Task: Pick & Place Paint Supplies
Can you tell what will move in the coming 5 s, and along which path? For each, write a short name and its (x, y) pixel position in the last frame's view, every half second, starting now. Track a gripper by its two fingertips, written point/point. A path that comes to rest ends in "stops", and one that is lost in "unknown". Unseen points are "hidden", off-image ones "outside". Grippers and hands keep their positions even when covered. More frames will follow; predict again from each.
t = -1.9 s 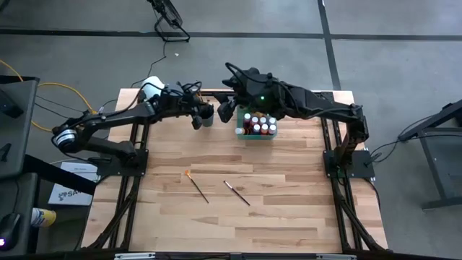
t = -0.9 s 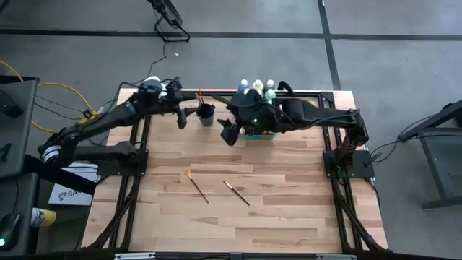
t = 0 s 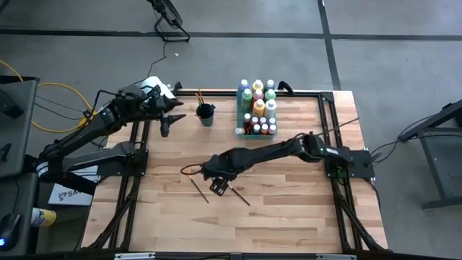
dark paintbrush with silver ferrule: (237, 193) (237, 193) (237, 193) (237, 193) (236, 195) (232, 191) (214, 158) (196, 124) (188, 113) stops
robot's left gripper: (183, 103)/(186, 114) (184, 109)/(185, 120) (184, 109)/(185, 120) (184, 109)/(185, 120) (184, 109)/(185, 120) (184, 110)/(185, 121) (186, 115)/(185, 126) (187, 115)/(183, 126) (187, 106)/(185, 117) (190, 107)/(188, 117) (188, 111)/(188, 112)
robot's right gripper: (221, 181)/(228, 171) (222, 184)/(230, 176) (222, 185)/(230, 177) (225, 186)/(230, 181) (228, 189)/(228, 189) (224, 183)/(224, 182) (217, 154)/(217, 154) (192, 118)/(192, 117) (188, 110)/(188, 110) (185, 108)/(185, 107) (185, 106)/(185, 106)

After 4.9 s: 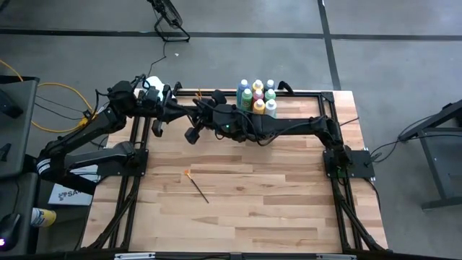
dark paintbrush with silver ferrule: (186, 111) (190, 113) (202, 104) (202, 110) (201, 112) (201, 114) stops
robot's left gripper: (189, 110)/(188, 112) (189, 111)/(189, 111) (204, 101)/(204, 101) (205, 99)/(207, 103) (199, 97)/(201, 105) (190, 106)/(192, 114) (190, 118)/(191, 126) (189, 150)/(187, 158) (188, 166)/(183, 172) (186, 168)/(181, 174) (183, 167)/(185, 173)
robot's right gripper: (185, 106)/(185, 106) (188, 102)/(191, 99) (209, 87)/(221, 78) (216, 92)/(228, 82) (234, 104)/(245, 94) (234, 153)/(238, 140) (263, 153)/(263, 146) (281, 154)/(278, 147) stops

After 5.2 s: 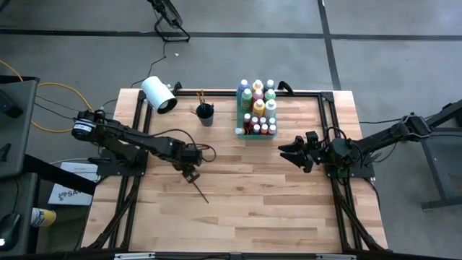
robot's left gripper: (187, 166)/(191, 172) (184, 168)/(190, 170) (184, 170)/(191, 171) (181, 172)/(188, 173) (180, 173)/(188, 174) (182, 171)/(190, 172) (179, 168)/(182, 175) (188, 174)/(185, 180) (183, 174)/(178, 180) (183, 173)/(179, 177) (181, 171)/(181, 171)
robot's right gripper: (280, 154)/(278, 148) (279, 152)/(278, 147) (280, 160)/(277, 153) (281, 164)/(277, 158) stops

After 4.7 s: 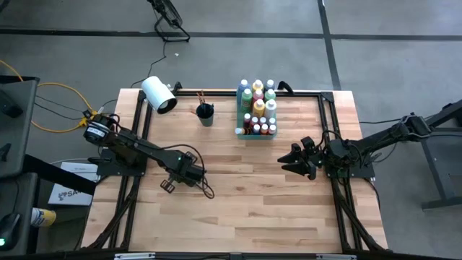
paintbrush with orange bristles: (196, 185) (201, 177) (206, 158) hidden hidden hidden hidden hidden (197, 111) stops
robot's left gripper: (182, 174)/(181, 174) (183, 168)/(183, 168) (183, 146)/(183, 146) (185, 122)/(185, 122) (178, 91)/(178, 91) (183, 87)/(183, 87) (190, 85)/(184, 91) (208, 103)/(207, 114) (209, 126)/(210, 137) (196, 139)/(198, 150) (188, 140)/(189, 151)

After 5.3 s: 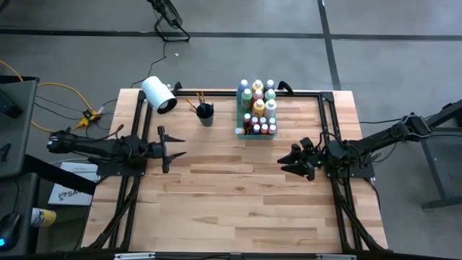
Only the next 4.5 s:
robot's right gripper: (280, 168)/(277, 162) (280, 168)/(277, 162) (286, 166)/(281, 160) (287, 170)/(285, 164) (291, 148)/(289, 143) (292, 145)/(289, 140) (291, 146)/(289, 141) (289, 150)/(289, 140) stops

